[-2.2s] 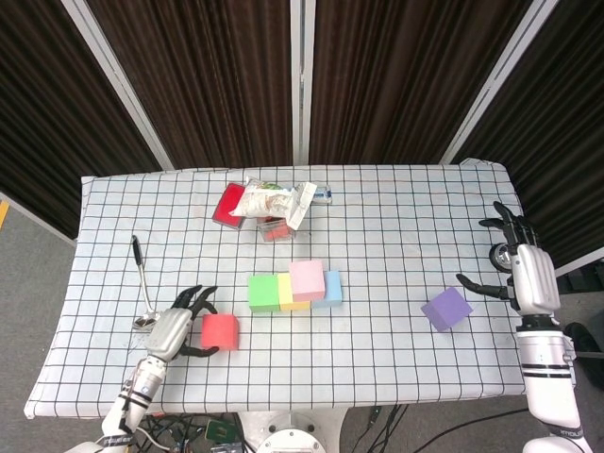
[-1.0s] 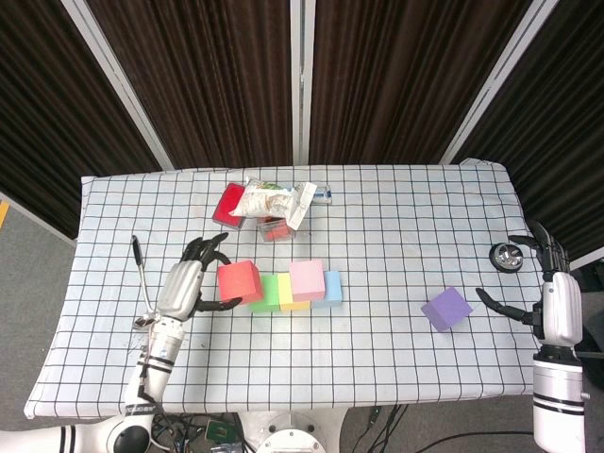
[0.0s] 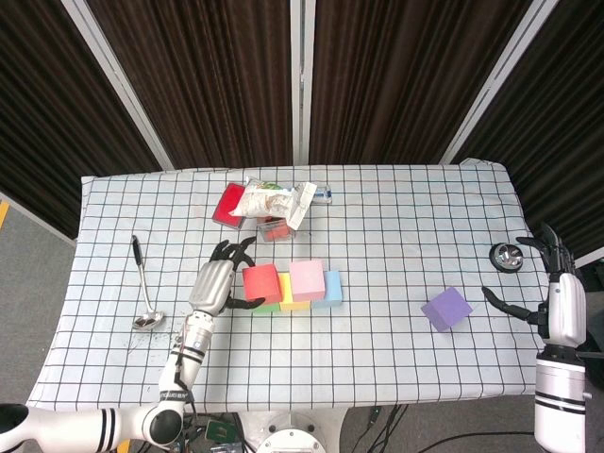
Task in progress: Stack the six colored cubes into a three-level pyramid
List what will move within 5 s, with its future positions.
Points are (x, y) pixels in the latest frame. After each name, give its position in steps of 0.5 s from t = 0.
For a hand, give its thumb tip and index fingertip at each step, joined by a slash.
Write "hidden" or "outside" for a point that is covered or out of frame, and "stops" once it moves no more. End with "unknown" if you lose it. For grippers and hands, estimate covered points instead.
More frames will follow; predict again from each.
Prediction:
left robot hand: (264, 300)/(254, 266) (267, 301)/(258, 267) (269, 300)/(261, 267) (270, 300)/(261, 266) (267, 298)/(262, 263) (259, 299)/(254, 257) (206, 303)/(194, 249) (134, 317)/(112, 259) (115, 333)/(94, 277) stops
right robot hand: (482, 288)/(516, 239) (483, 288)/(516, 240) (482, 289)/(515, 241) (481, 290)/(513, 242) (481, 291)/(512, 243) (478, 290)/(508, 241) (434, 290)/(453, 235) (340, 297)/(337, 237) (280, 305)/(269, 250) (271, 302)/(263, 256) (269, 296)/(268, 260)

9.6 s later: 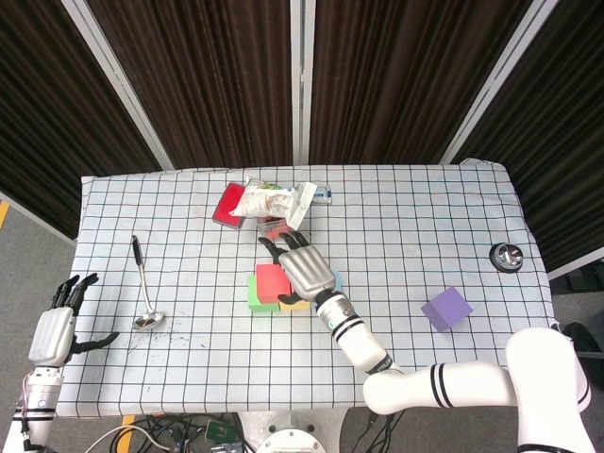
left robot hand: (119, 333)/(98, 277) (119, 333)/(98, 277) (119, 333)/(99, 277) (122, 331)/(102, 276) (147, 314)/(129, 258) (191, 304)/(177, 250) (195, 307)/(184, 249) stops
right robot hand: (278, 297)/(276, 263) (279, 297)/(277, 263) (280, 298)/(275, 260) (276, 303)/(265, 253) (306, 292)/(299, 229) (384, 281)/(392, 215) (457, 296)/(468, 235) (476, 324)/(478, 264) (469, 333)/(454, 278) (461, 328)/(440, 283) (451, 327)/(443, 289)

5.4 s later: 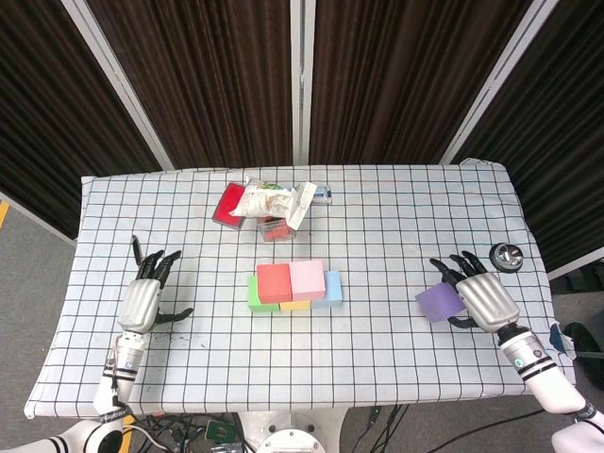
purple cube: (441, 301) (397, 271) (330, 259) (303, 270) stops
left robot hand: (192, 309)/(180, 252) (185, 311)/(170, 255) (177, 315)/(163, 258) (181, 317)/(167, 261) (182, 318)/(168, 261) (181, 318)/(168, 261) (182, 318)/(169, 261) (185, 319)/(174, 263) stops
right robot hand: (448, 319)/(444, 280) (407, 291)/(399, 247) (341, 275)/(327, 234) (312, 284)/(293, 246) (307, 285)/(287, 249) (309, 284)/(289, 240) (313, 277)/(293, 218) (324, 279)/(299, 221) (315, 285)/(287, 232) (314, 285)/(285, 238) (308, 282)/(287, 245)

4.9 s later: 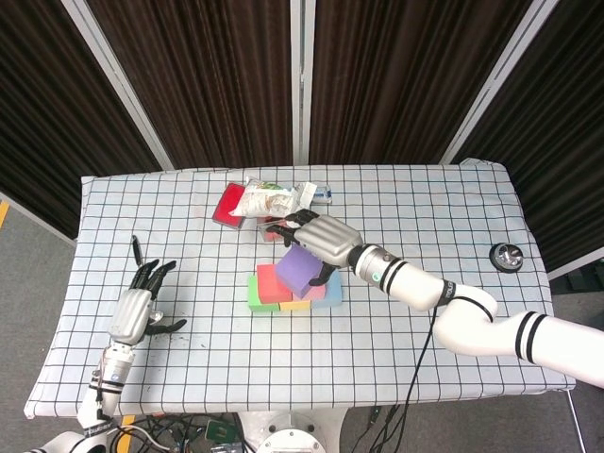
purple cube: (299, 271) (295, 267) (289, 258) (299, 261) (292, 266) (288, 270) stops
right robot hand: (310, 282)/(287, 245) (304, 279)/(286, 243) (298, 272)/(284, 232) (303, 279)/(298, 237) (296, 285)/(292, 242) (291, 288)/(289, 246) (292, 288)/(289, 247) (291, 291)/(282, 240) (309, 287)/(286, 231) (319, 285)/(292, 230) (314, 291)/(284, 240)

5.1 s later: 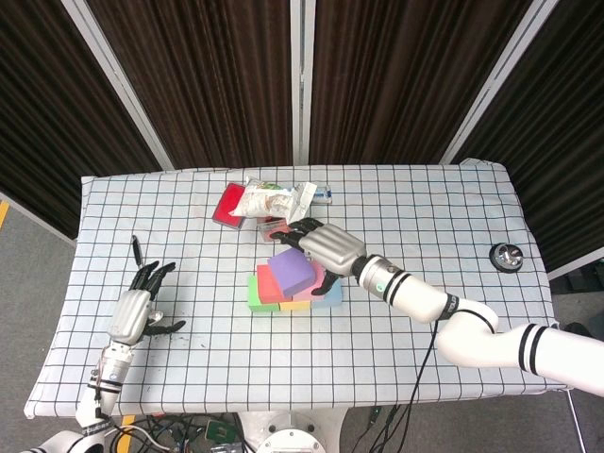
purple cube: (292, 272) (292, 272) (288, 270) (293, 257) (285, 271) stops
right robot hand: (312, 293)/(282, 243) (308, 287)/(288, 248) (300, 284)/(287, 246) (301, 274)/(297, 231) (292, 288)/(292, 246) stops

